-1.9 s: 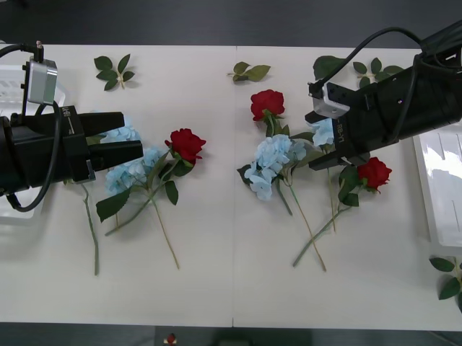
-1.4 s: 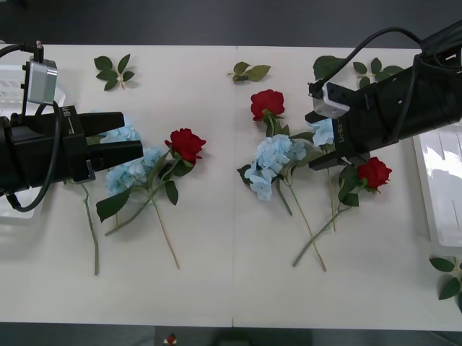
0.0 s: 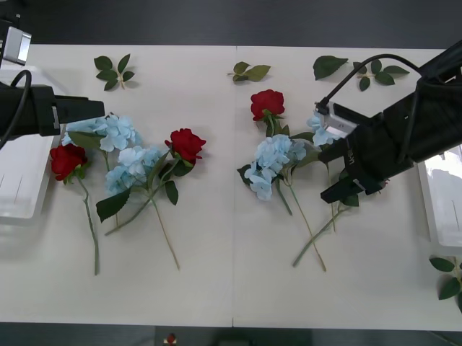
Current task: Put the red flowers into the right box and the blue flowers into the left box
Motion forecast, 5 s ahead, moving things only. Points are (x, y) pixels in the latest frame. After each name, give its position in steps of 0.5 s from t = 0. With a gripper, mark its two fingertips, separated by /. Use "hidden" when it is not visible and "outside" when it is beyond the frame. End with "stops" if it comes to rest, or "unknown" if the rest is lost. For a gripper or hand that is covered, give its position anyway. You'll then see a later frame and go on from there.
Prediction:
red rose: (77, 193) (77, 193) (77, 193) (77, 193) (77, 193) (77, 193) (75, 184) (74, 175) (76, 154) (99, 131) (155, 106)
red rose: (350, 200) (350, 200) (350, 200) (350, 200) (350, 200) (349, 200) (351, 194) (352, 187) (415, 158) (453, 141) hidden
blue hydrangea: (336, 150) (336, 150) (336, 150) (336, 150) (335, 151) (335, 151) (335, 151) (336, 151) (358, 151) (372, 153) (372, 156)
robot's left gripper: (102, 108)/(90, 103) (85, 143)/(60, 147) (76, 178)/(42, 184) (88, 183)/(53, 190) (96, 191)/(65, 197) (100, 196)/(76, 200) (93, 204)/(93, 204) (84, 188)/(84, 188) (51, 172)/(51, 172) (121, 149)/(120, 149) (171, 131)/(171, 131)
robot's right gripper: (322, 195)/(318, 160) (376, 171)/(418, 181) (387, 190)/(427, 202) (354, 197)/(389, 211) (332, 192)/(364, 207) (333, 191)/(363, 206) (345, 195)/(353, 199) (352, 188)/(352, 188) (434, 159)/(435, 159) outside outside

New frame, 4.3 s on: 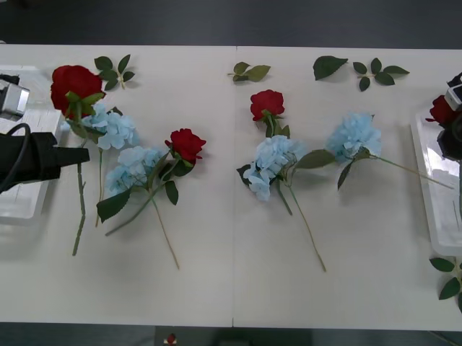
red rose: (77, 141) (133, 116) (186, 98) (229, 93) (249, 92) (246, 92) (249, 93) (254, 94) (258, 95) (254, 95) (344, 102)
robot's left gripper: (86, 155)/(86, 155) (151, 139)/(151, 139) (208, 132)/(208, 132) (263, 118)/(263, 117) (277, 112)/(276, 112) (273, 110)/(273, 110) (275, 105)/(275, 105) (282, 112)/(282, 112) (282, 112)/(282, 112) (272, 122)/(254, 122) (167, 176)/(158, 167)
robot's right gripper: (457, 143)/(458, 142) outside (461, 165)/outside (405, 148)/(437, 140) (383, 154)/(395, 133) (337, 200)/(347, 168) (280, 198)/(296, 165) (253, 189)/(271, 157) (262, 181)/(263, 178) (263, 178)/(264, 177) (356, 176)/(356, 175)

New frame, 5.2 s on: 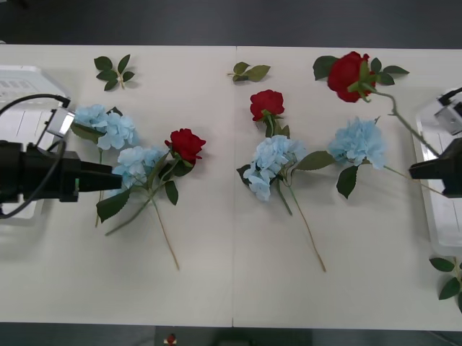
red rose: (383, 105) (459, 97) hidden (456, 160) (455, 160) (455, 160) hidden hidden hidden (455, 160) (455, 160)
blue hydrangea: (100, 147) (100, 147) (100, 147) (100, 147) (101, 147) (102, 146) (115, 149) (78, 103) (3, 68) (3, 115) (8, 144)
blue hydrangea: (373, 157) (373, 157) (373, 157) (373, 157) (373, 157) (373, 157) (373, 157) (373, 158) (368, 142) (348, 88) (290, 51)
robot's left gripper: (123, 181)/(115, 172) (67, 157)/(37, 142) (104, 157)/(72, 151) (118, 160)/(84, 157) (126, 170)/(93, 169) (115, 170)/(103, 170) (115, 169)/(115, 169) (64, 121)/(64, 121) outside outside outside
robot's right gripper: (408, 172)/(409, 171) outside outside outside outside (426, 176)/(437, 146) (395, 190)/(405, 163) (379, 177)/(383, 166) (382, 172)/(382, 171) (361, 116)/(361, 116) (279, 85)/(279, 85)

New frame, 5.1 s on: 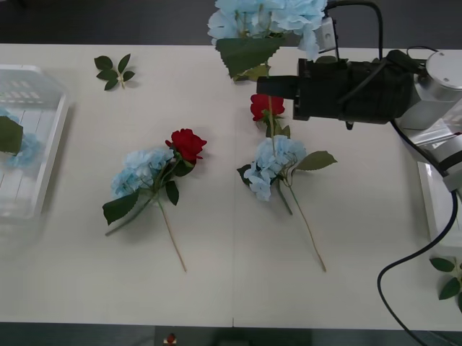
blue hydrangea: (266, 45) (191, 37) (163, 33) (163, 33) (164, 32) (163, 31) (141, 27) (40, 16) hidden hidden (1, 105)
robot's left gripper: outside (65, 164)/(52, 155) (150, 182)/(143, 160) (186, 148)/(175, 124) (205, 133)/(195, 118) (201, 125)/(200, 125) (188, 126)/(188, 126) (78, 101)/(78, 101) outside outside outside
robot's right gripper: (254, 83)/(254, 82) (185, 71)/(185, 71) (158, 68)/(158, 68) (158, 68)/(158, 68) (158, 69)/(158, 69) (158, 69)/(158, 68) (165, 92)/(175, 75) (246, 117)/(253, 99) (319, 164)/(332, 144) (317, 183)/(334, 161) (305, 206)/(323, 183)

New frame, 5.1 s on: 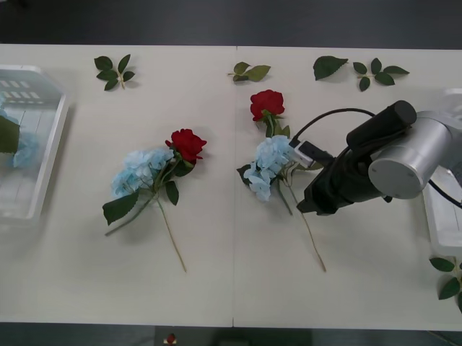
blue hydrangea: (284, 183) (284, 183) (283, 181) (281, 178) (266, 160) (229, 120) (193, 80) (166, 66) (145, 71) (140, 72) (138, 66)
robot's left gripper: outside outside outside (88, 161)/(58, 156) (127, 187)/(93, 186) (128, 163)/(101, 163) (99, 161)/(96, 150) (171, 187)/(166, 161) (203, 184)/(196, 162) (215, 167)/(208, 155) (211, 161)/(211, 160)
robot's right gripper: (300, 206)/(319, 184) (287, 207)/(307, 187) (293, 203)/(304, 192) (295, 198)/(295, 198) (299, 156)/(299, 156) (283, 108)/(283, 107) (209, 91)/(209, 91) (172, 105)/(172, 104) (166, 103)/(166, 103) stops

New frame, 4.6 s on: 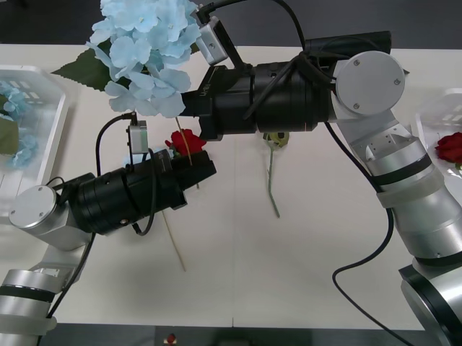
blue hydrangea: (140, 71) (138, 64) (89, 50) (25, 26) hidden hidden hidden hidden hidden hidden hidden
red rose: (269, 140) (269, 140) (269, 140) (269, 140) (269, 140) (269, 140) (269, 140) (269, 140) (269, 140) (274, 138) (294, 127)
robot's left gripper: (213, 165)/(209, 156) (211, 161)/(211, 160) (165, 151)/(164, 150) (35, 138)/(35, 138) outside outside outside outside outside (84, 175)/(47, 182) (136, 195)/(95, 206)
robot's right gripper: (165, 103)/(165, 103) (164, 102)/(164, 102) (165, 122)/(181, 95) (222, 116)/(235, 89) (276, 124)/(297, 107) (267, 126)/(293, 118) (259, 138)/(288, 131) (256, 143)/(284, 137) (262, 141)/(290, 136) (271, 143)/(279, 141) (271, 145)/(272, 145)

